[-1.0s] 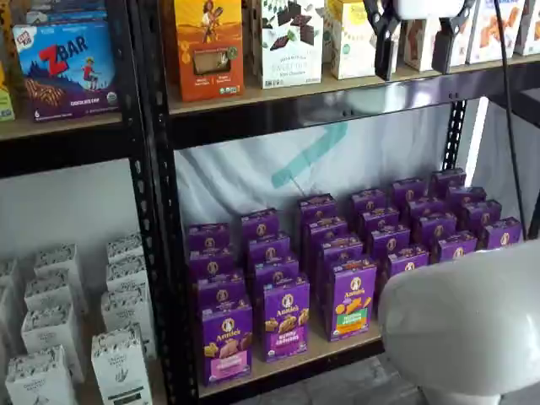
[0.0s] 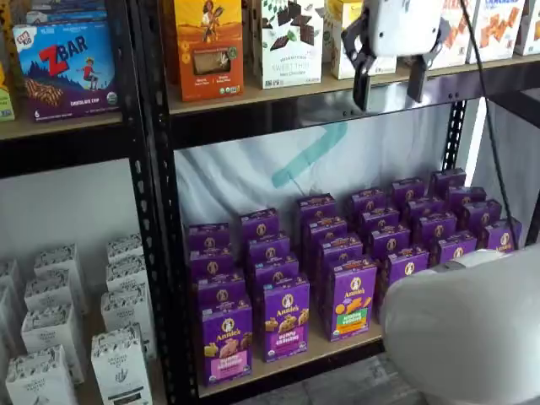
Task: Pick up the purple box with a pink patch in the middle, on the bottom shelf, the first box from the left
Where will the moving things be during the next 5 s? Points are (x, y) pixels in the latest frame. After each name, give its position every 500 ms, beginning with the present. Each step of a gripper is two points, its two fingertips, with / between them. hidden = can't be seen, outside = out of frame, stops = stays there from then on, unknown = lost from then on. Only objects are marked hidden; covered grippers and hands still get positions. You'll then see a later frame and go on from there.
white gripper with black fingers: (362, 109)/(416, 101) (350, 155)/(401, 147) (337, 202)/(385, 193) (326, 239)/(372, 229) (315, 262)/(361, 252) (307, 282)/(351, 272) (303, 297)/(346, 286) (294, 306)/(337, 295) (285, 313)/(327, 304) (273, 312)/(314, 303) (266, 311)/(306, 302)

